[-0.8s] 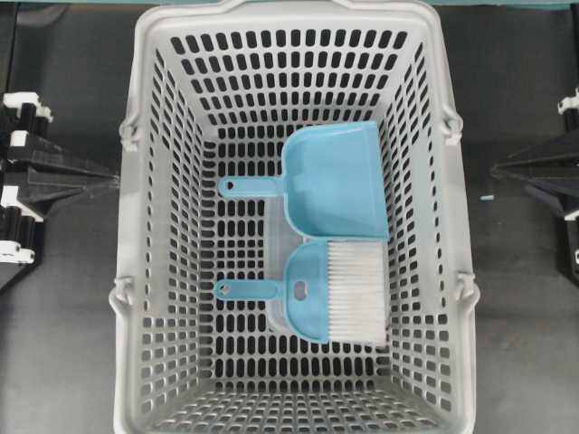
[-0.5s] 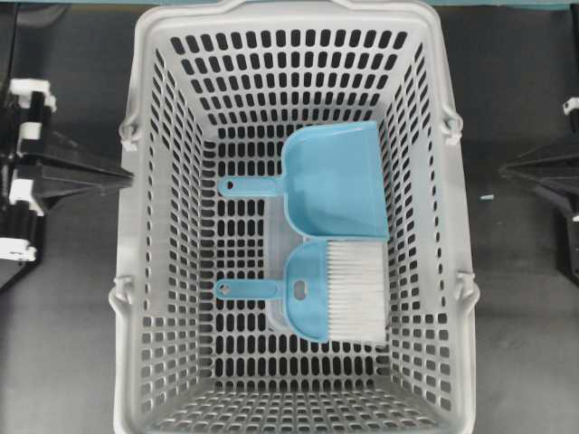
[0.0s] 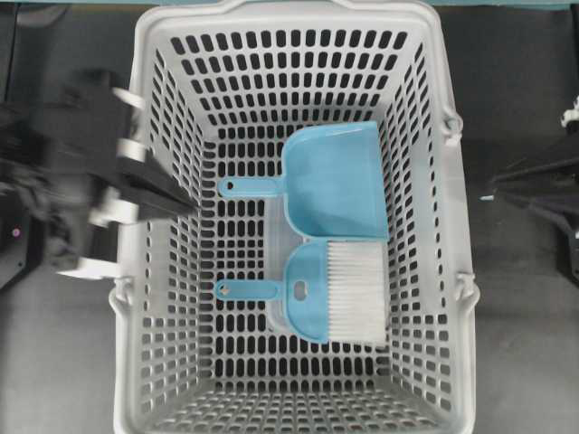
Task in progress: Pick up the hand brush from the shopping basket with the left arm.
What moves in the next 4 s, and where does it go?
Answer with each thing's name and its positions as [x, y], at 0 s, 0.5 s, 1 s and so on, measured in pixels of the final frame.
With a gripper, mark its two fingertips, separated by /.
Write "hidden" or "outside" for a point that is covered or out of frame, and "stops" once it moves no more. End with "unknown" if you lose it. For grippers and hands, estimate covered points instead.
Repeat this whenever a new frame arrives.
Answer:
blue hand brush: [321, 291] [321, 291] [321, 291] [321, 291] [321, 292] [320, 294] [329, 297] [346, 255] [350, 248]
robot's left gripper: [199, 206]/[197, 214] [241, 218]/[237, 256] [261, 245]/[261, 312] [256, 259]/[258, 321] [255, 263]/[256, 323] [256, 287]/[256, 307] [262, 294]/[260, 315] [274, 256]/[272, 283] [275, 249]/[273, 276]
robot's right gripper: [515, 210]/[512, 180] [517, 231]/[509, 155] [517, 231]/[509, 154] [516, 231]/[508, 156] stops

